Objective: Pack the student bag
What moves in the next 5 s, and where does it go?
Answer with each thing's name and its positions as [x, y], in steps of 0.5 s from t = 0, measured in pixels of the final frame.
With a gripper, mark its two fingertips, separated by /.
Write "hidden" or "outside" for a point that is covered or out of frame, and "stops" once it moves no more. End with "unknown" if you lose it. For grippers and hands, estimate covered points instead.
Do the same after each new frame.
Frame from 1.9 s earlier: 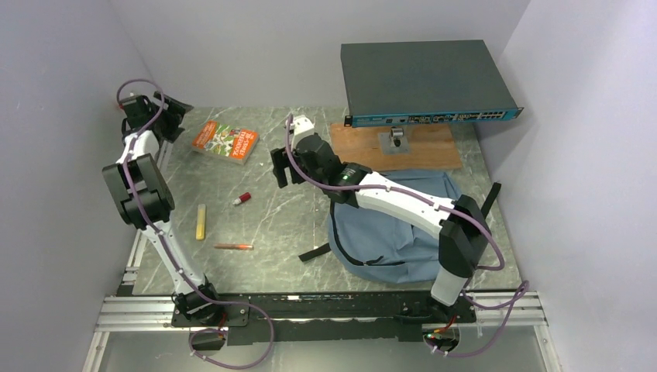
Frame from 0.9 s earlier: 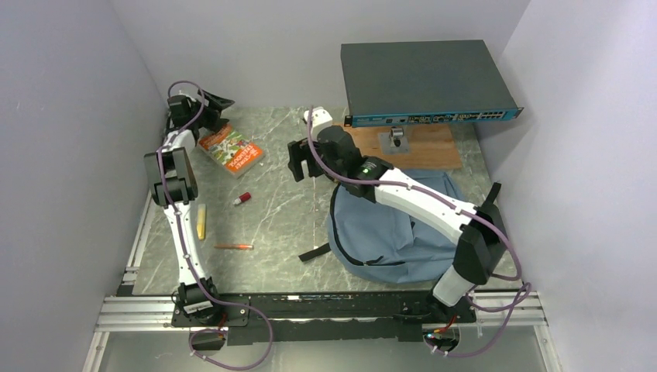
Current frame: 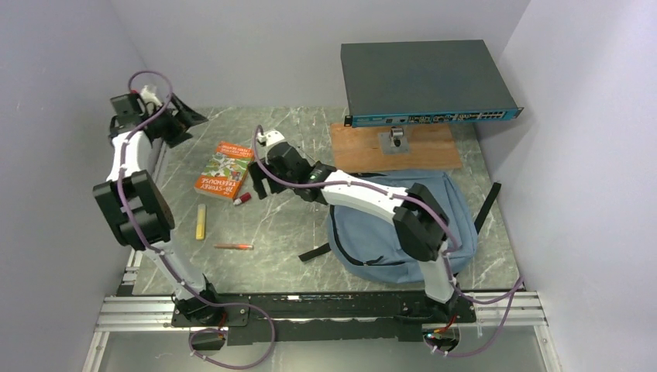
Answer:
orange paperback book: [225, 171] [230, 169] [235, 168] [241, 167] [247, 167] [260, 172] [270, 172] [268, 171] [268, 171] [267, 167] [267, 164]
robot's left gripper: [194, 136]/[209, 120] [199, 170]/[214, 155] [226, 165]/[238, 155] [233, 164]/[240, 159] [241, 158]/[243, 156] [253, 160]/[253, 160] [258, 162]/[258, 162] [258, 162]/[259, 162] [257, 163]/[258, 163] [257, 160]/[257, 160] [256, 158]/[256, 158]
robot's right gripper: [255, 188]/[278, 176] [235, 184]/[257, 178] [248, 177]/[259, 176] [257, 176]/[267, 175] [261, 175]/[273, 172] [264, 180]/[283, 169] [258, 195]/[276, 179] [266, 193]/[291, 187] [262, 194]/[282, 203] [261, 190]/[276, 203] [264, 189]/[275, 201]

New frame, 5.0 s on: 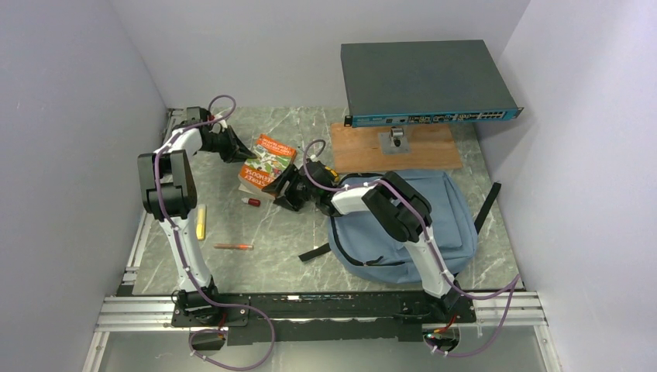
orange paperback book: [267, 164] [272, 168] [277, 171] [277, 170] [276, 162] [274, 149] [270, 141] [261, 143] [255, 142] [243, 132] [250, 160]
robot's left gripper: [256, 158]/[256, 158] [259, 162]/[259, 162] [266, 165]/[266, 164] [245, 157]/[261, 145] [204, 156]/[232, 146] [229, 175]/[246, 163] [247, 175]/[255, 159] [254, 166]/[258, 154] [248, 163]/[249, 159] [234, 141]/[239, 139] [238, 167]/[244, 165]
robot's right gripper: [264, 189]/[275, 201] [279, 182]/[293, 196] [276, 180]/[282, 187] [276, 178]/[278, 183] [274, 170]/[276, 174] [273, 157]/[273, 162] [270, 145]/[269, 150] [258, 153]/[258, 159] [260, 155]/[259, 166] [289, 190]/[309, 194] [325, 211]/[350, 206]

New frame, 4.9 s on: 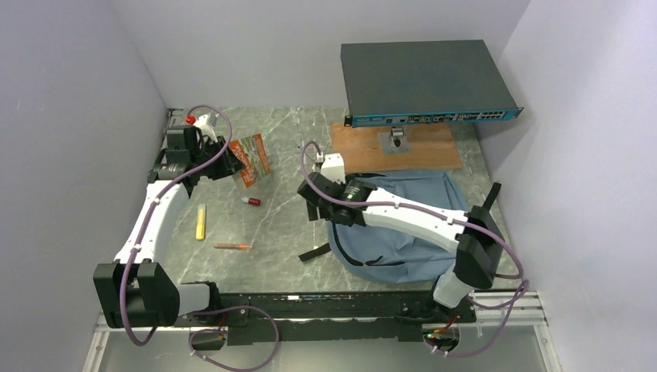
orange paperback book: [249, 160] [251, 160] [263, 170] [284, 185] [318, 211] [345, 214] hidden [390, 217] [390, 217] hidden [396, 213]
robot's left gripper: [238, 167]/[244, 165] [239, 167]/[244, 166] [250, 174]/[255, 172] [267, 190]/[270, 188] [294, 214]/[296, 212] [324, 215]/[327, 212] [364, 210]/[366, 207] [389, 208]/[392, 205] [371, 220]/[379, 216] [377, 216]/[391, 209] [366, 209]/[381, 206]
robot's right gripper: [318, 209]/[345, 204] [343, 207]/[355, 204] [342, 207]/[356, 204] [361, 197]/[362, 197] [370, 193]/[371, 193] [368, 192]/[369, 192] [365, 192]/[365, 192] [368, 191]/[368, 190] [373, 192]/[374, 192] stops

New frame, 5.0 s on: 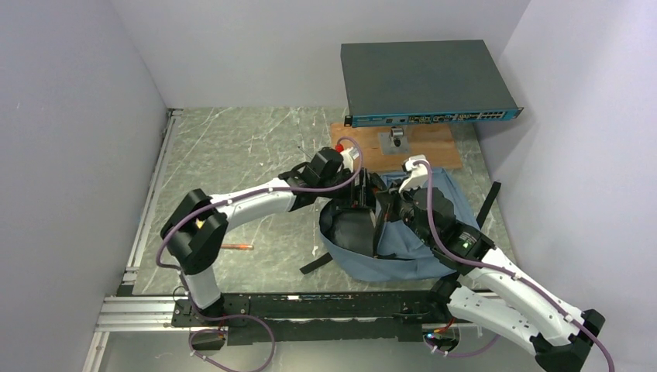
robot's left gripper: [364, 209]/[380, 207] [326, 199]/[348, 207] [321, 214]/[330, 217] [337, 178]/[350, 184] [360, 176]/[369, 182] [358, 183]/[365, 188] [361, 187]/[366, 191] [358, 187]/[364, 191] [360, 190]/[365, 194] stops

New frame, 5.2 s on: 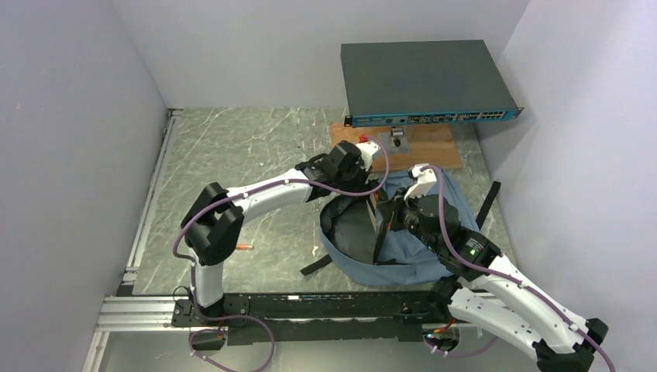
robot's left gripper: [364, 189]/[364, 189] [355, 189]/[355, 189] [354, 189]/[354, 189] [354, 191]/[354, 191] [343, 190]/[343, 190] [332, 214]/[332, 214] [332, 217]/[332, 217] [327, 216]/[327, 216] [325, 219]/[325, 219] stops
robot's right gripper: [379, 204]/[379, 204] [366, 206]/[389, 202] [383, 180]/[409, 181] [383, 181]/[397, 181] [395, 178]/[395, 178] [390, 178]/[391, 178] [355, 187]/[370, 192] [330, 213]/[336, 222] [326, 215]/[331, 225] [323, 217]/[327, 225] [322, 217]/[325, 223]

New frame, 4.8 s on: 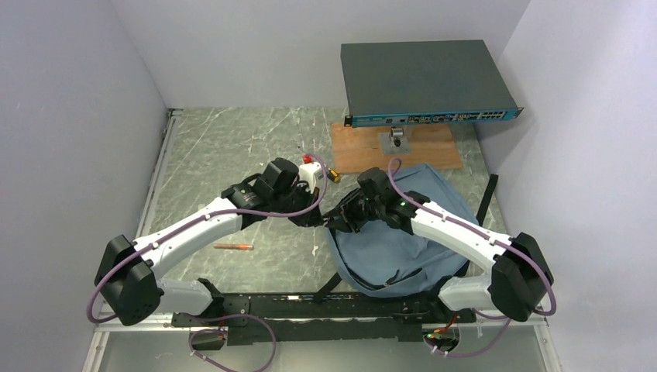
blue backpack: [402, 231] [402, 231] [402, 231] [402, 230] [400, 230] [397, 229] [393, 228] [391, 226] [386, 224] stops
robot's left gripper: [323, 222]/[323, 222] [320, 224]/[329, 230] [315, 207]/[332, 209] [340, 211]/[342, 211] [334, 200]/[334, 200] [330, 198]/[330, 198] [326, 187]/[327, 187] [295, 209]/[315, 210] [318, 225]/[321, 225] [307, 213]/[307, 213] [309, 215]/[309, 215]
robot's right gripper: [323, 217]/[327, 224] [323, 224]/[323, 224] [329, 228]/[329, 228] [331, 226]/[331, 226] [325, 226]/[325, 226] [332, 245]/[332, 244] [333, 263]/[334, 262] [330, 259]/[330, 258] [333, 258]/[333, 258] [348, 259]/[348, 259] [356, 264]/[356, 263]

